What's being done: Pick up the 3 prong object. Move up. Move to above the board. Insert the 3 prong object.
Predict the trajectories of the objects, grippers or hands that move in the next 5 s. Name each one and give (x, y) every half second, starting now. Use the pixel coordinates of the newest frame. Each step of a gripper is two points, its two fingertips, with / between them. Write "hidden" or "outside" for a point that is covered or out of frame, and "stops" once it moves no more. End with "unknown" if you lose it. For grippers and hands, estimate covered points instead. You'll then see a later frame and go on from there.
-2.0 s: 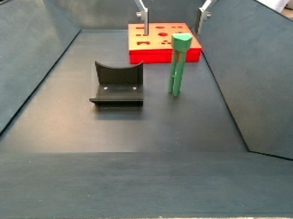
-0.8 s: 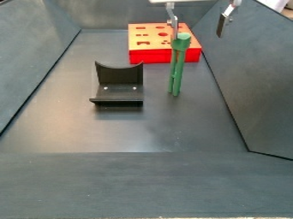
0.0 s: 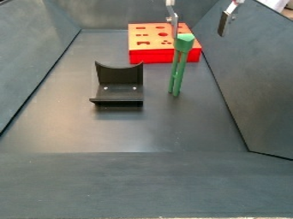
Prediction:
green three-prong peg: (180, 62) (178, 62) (178, 62) (179, 62) (179, 61) (179, 61) (180, 61) (186, 60) (187, 60) (187, 52) (192, 37)
gripper: (177, 37)/(217, 35) (171, 33)/(211, 32) (177, 46)/(214, 45) (173, 45)/(210, 45) (172, 50)/(207, 50) (172, 51)/(208, 51) (169, 53)/(204, 52) (180, 54)/(196, 53) (182, 54)/(198, 54) (179, 50)/(195, 50) (183, 30)/(201, 30)

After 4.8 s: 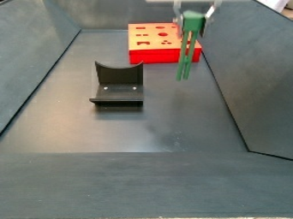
green three-prong peg: (189, 43) (197, 28) (204, 16) (207, 6) (197, 2) hidden hidden hidden hidden (165, 2) (165, 4)
gripper: (182, 36)/(199, 36) (190, 18)/(208, 18) outside outside outside outside outside outside outside outside outside

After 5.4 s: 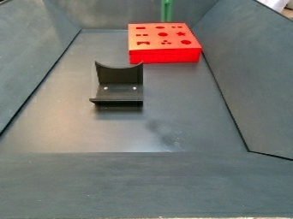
green three-prong peg: (167, 5) (168, 8) (170, 11) (170, 13) (167, 14) (166, 16) stops
gripper: outside outside outside (163, 2)/(176, 1) (161, 2)/(174, 1) (160, 4)/(173, 3) stops

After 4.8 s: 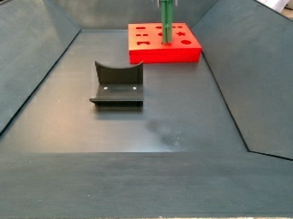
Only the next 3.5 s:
green three-prong peg: (167, 17) (167, 17) (166, 20) (168, 23) (170, 27) (172, 30) stops
gripper: (161, 6)/(174, 5) (161, 6)/(173, 5) (160, 11)/(172, 10) (161, 22)/(173, 22) (161, 25)/(173, 25) (167, 24)/(179, 25) stops

